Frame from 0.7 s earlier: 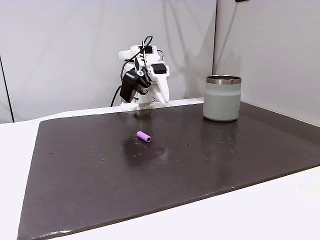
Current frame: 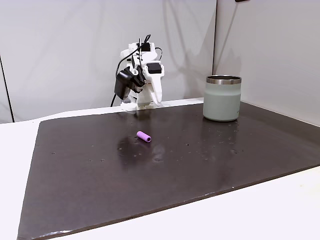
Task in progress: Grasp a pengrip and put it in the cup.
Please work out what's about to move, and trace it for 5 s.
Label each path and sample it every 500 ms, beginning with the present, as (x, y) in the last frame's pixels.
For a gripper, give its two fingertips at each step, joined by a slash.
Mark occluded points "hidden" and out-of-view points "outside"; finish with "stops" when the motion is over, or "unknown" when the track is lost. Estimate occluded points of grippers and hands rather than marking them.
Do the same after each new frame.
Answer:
purple pen grip: (143, 136) (143, 136) (143, 136) (143, 136) (143, 136) (143, 136) (143, 136) (144, 136) (145, 133) (174, 106) (194, 84)
white robot gripper: (158, 105)/(160, 103) (123, 69)/(125, 68) (106, 63)/(108, 62) (102, 76)/(112, 75) (111, 105)/(138, 103) (118, 120)/(147, 119) (125, 132)/(151, 130) (132, 141)/(154, 139) (140, 136)/(150, 134) (170, 109)/(179, 108) (190, 86)/(200, 85)

